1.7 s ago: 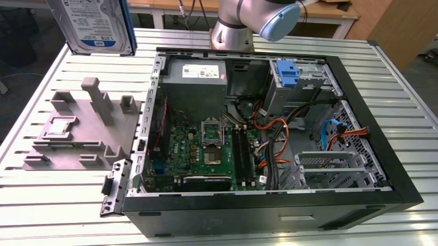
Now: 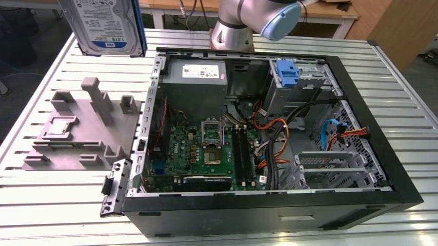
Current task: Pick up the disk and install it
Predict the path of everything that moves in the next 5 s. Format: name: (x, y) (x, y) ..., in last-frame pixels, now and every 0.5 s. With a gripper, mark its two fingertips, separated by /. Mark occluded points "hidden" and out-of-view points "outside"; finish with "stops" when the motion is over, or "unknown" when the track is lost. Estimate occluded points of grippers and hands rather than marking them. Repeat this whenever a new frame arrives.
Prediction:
hard disk in blue caddy: (103, 12) (104, 12) (105, 12) (108, 12) (111, 13) (113, 13) (115, 13) (117, 13) (119, 13) stops

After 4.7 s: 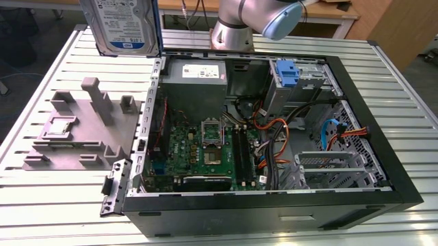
hard disk in blue caddy: (121, 13) (123, 13) (125, 14) (126, 14) (127, 14) (128, 14) (130, 14) (133, 14) (138, 14) stops

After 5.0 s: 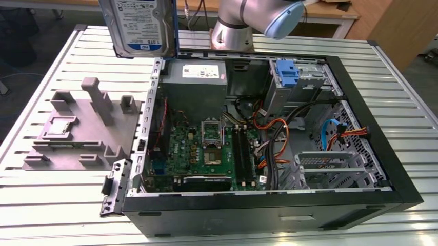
hard disk in blue caddy: (140, 14) (143, 15) (147, 15) (148, 16) (149, 16) (149, 17) (152, 17) stops

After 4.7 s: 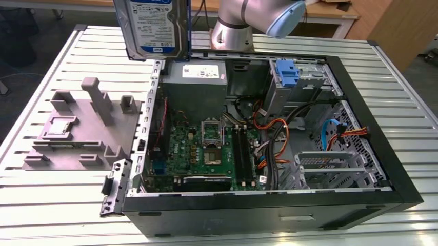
hard disk in blue caddy: (154, 17) (156, 17) (159, 17) (163, 18) (166, 18) (168, 18) (170, 18) (171, 18) stops
gripper: outside outside outside outside outside outside/(142, 0) outside/(143, 0) outside/(145, 0) stops

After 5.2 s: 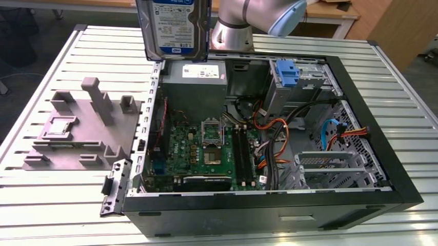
hard disk in blue caddy: (174, 18) (177, 18) (178, 18) (180, 18) (181, 18) (183, 18) (184, 18) (184, 18) (185, 19) (188, 20) (192, 24)
gripper: outside/(148, 0) outside/(150, 0) outside/(152, 1) outside/(153, 1) outside/(155, 1) outside/(158, 1) outside/(159, 1) outside/(159, 1) outside/(159, 1) outside/(158, 4) outside/(167, 5)

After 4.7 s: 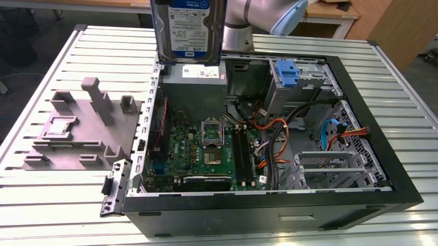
hard disk in blue caddy: (189, 21) (193, 25) (197, 29) (205, 31) (218, 33) (224, 36) (226, 39) (231, 42) (236, 44) stops
gripper: outside/(161, 4) outside/(169, 6) (171, 3)/(169, 13) (181, 6)/(180, 16) (196, 8)/(196, 18) (202, 11)/(202, 22) (203, 16)/(204, 27) (212, 19)/(213, 29) (215, 22)/(215, 32) stops

